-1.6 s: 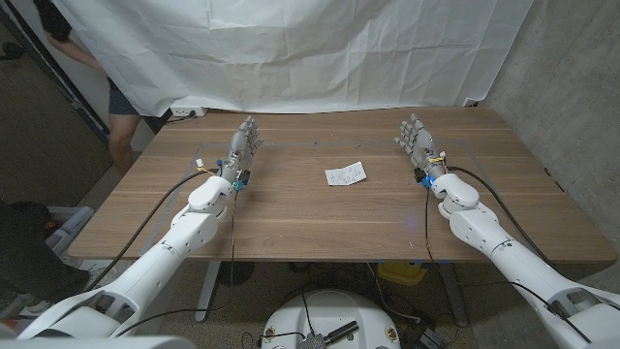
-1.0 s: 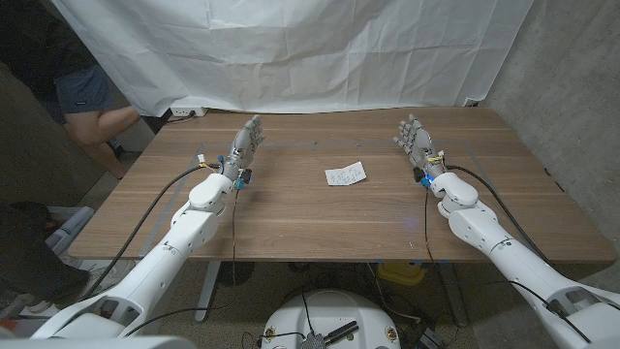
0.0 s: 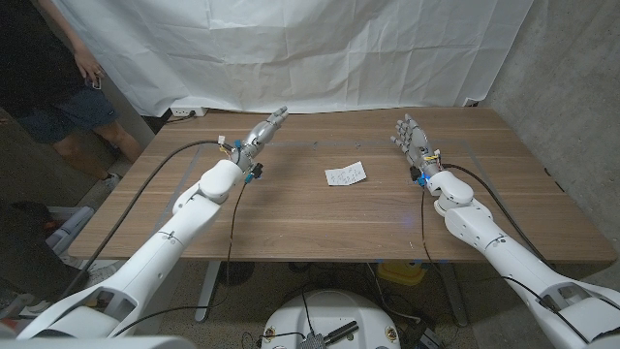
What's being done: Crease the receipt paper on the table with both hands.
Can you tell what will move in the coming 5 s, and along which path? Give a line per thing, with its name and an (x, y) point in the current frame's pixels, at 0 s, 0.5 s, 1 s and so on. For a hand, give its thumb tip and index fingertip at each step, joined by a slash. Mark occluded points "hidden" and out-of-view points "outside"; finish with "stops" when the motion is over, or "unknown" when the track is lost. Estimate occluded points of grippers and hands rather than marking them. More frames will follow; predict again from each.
left robot hand: (283, 114)/(286, 107) (297, 122)/(301, 113) (312, 131)/(316, 119) (322, 139)/(326, 127) (328, 149)/(331, 136) (331, 162)/(333, 147) (333, 173)/(334, 157) (334, 178)/(336, 164) (334, 184)/(337, 172) (334, 187)/(337, 177) (335, 187)/(337, 177)
right robot hand: (407, 114)/(398, 121) (406, 115)/(398, 122) (405, 115)/(397, 122) (404, 116)/(396, 123) (401, 117)/(393, 123) (398, 117)/(390, 123) (395, 116)/(389, 122) (394, 116)/(389, 122) (393, 116)/(389, 121) (393, 117)/(388, 123) (390, 122)/(386, 131)
human hand on the right: (104, 75)/(98, 84) (99, 71)/(95, 82) (94, 68)/(91, 80) (90, 62)/(87, 74) (86, 54)/(82, 66) (81, 54)/(79, 65) stops

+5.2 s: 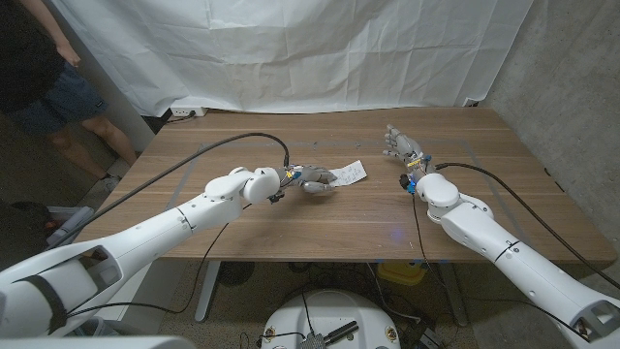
right robot hand: (388, 125)/(386, 135) (382, 132)/(376, 142) (376, 133)/(372, 146) (371, 135)/(367, 149) (367, 137)/(362, 153) (364, 138)/(356, 157) (364, 137)/(356, 154) (366, 135)/(356, 152) (365, 136)/(355, 156) stops
human hand on the right: (79, 58)/(77, 67) (79, 58)/(77, 66) (104, 89)/(100, 97) (121, 122)/(115, 130) (107, 161)/(102, 169) (95, 184)/(90, 192) stops
human hand on the left: outside outside outside (51, 169)/(57, 179) (72, 177)/(77, 186) (82, 183)/(85, 191) stops

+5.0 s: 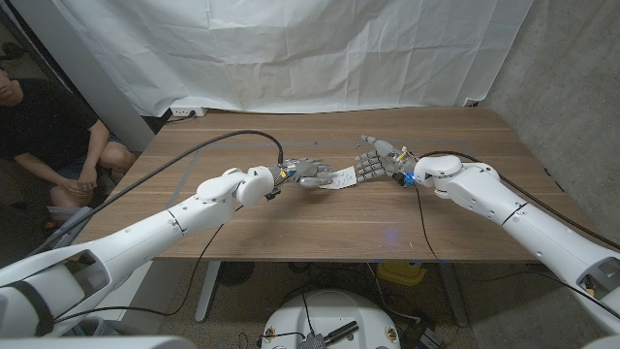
right robot hand: (361, 138)/(355, 158) (359, 135)/(354, 155) (359, 135)/(355, 155) (362, 134)/(356, 155) (364, 137)/(358, 159) (364, 141)/(359, 164) (362, 140)/(351, 159) (361, 139)/(345, 159) (358, 142)/(346, 162) (356, 138)/(342, 159) (356, 134)/(337, 156)

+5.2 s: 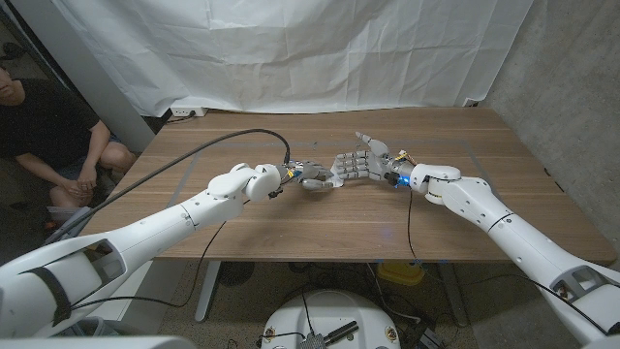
left robot hand: (333, 184)/(334, 174) (333, 184)/(333, 174) (330, 182)/(328, 174) (326, 180)/(324, 174) (324, 174)/(322, 165) (324, 168)/(323, 157) (330, 175)/(326, 169) (330, 176)/(322, 171) stops
right robot hand: (356, 133)/(336, 156) (347, 139)/(334, 163) (344, 142)/(333, 165) (343, 143)/(333, 166) (341, 143)/(333, 167) (340, 143)/(332, 167) (339, 143)/(330, 167) (338, 141)/(330, 166) (338, 141)/(330, 165) (336, 141)/(328, 160) (328, 139)/(327, 157)
human hand on the right: (95, 181)/(90, 190) (95, 181)/(90, 190) (95, 181)/(90, 190) (95, 181)/(90, 190) (95, 181)/(90, 190) (95, 181)/(90, 190) (95, 181)/(90, 190) (96, 179)/(91, 187) (101, 170)/(94, 177) (105, 109)/(102, 118) (95, 80)/(93, 89)
human hand on the left: (82, 184)/(85, 194) (82, 184)/(85, 194) (82, 184)/(85, 194) (82, 184)/(85, 194) (82, 184)/(85, 194) (82, 184)/(85, 194) (82, 184)/(85, 194) (83, 182)/(87, 191) (84, 173)/(89, 180) (25, 137)/(33, 145) outside

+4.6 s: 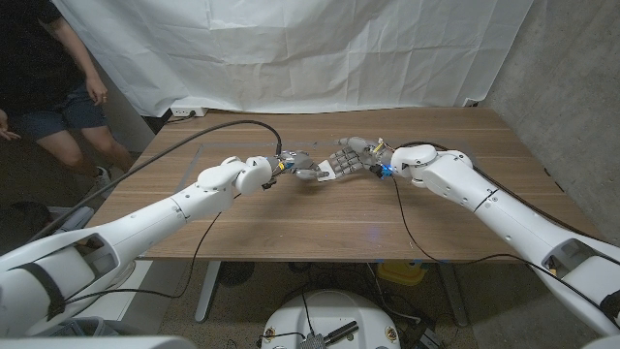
right robot hand: (335, 142)/(327, 159) (326, 138)/(327, 156) (317, 134)/(326, 153) (311, 133)/(325, 153) (310, 137)/(325, 158) (308, 140)/(324, 162) (307, 142)/(324, 164) (305, 140)/(323, 162) (307, 139)/(324, 162) (309, 141)/(325, 164) (311, 143)/(327, 166)
human hand on the right: (106, 94)/(104, 104) (93, 77)/(91, 86) (80, 59)/(78, 68) (69, 47)/(67, 56) (62, 43)/(60, 52) (54, 39)/(52, 49) stops

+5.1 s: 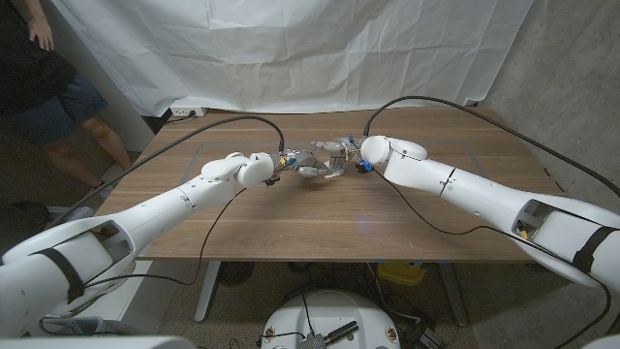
left robot hand: (332, 172)/(323, 167) (332, 172)/(323, 167) (332, 173)/(324, 168) (333, 171)/(325, 167) (333, 171)/(325, 167) (333, 171)/(325, 166) (331, 170)/(325, 165) (330, 163)/(327, 159) (327, 150)/(332, 145) (324, 142)/(328, 137) (319, 136)/(325, 129)
right robot hand: (311, 143)/(327, 166) (312, 139)/(330, 163) (313, 135)/(333, 161) (312, 139)/(331, 164) (312, 142)/(329, 166) (311, 141)/(329, 165) (312, 134)/(329, 160) (315, 129)/(328, 155) (319, 125)/(325, 151) (325, 120)/(328, 143) (336, 112)/(331, 136)

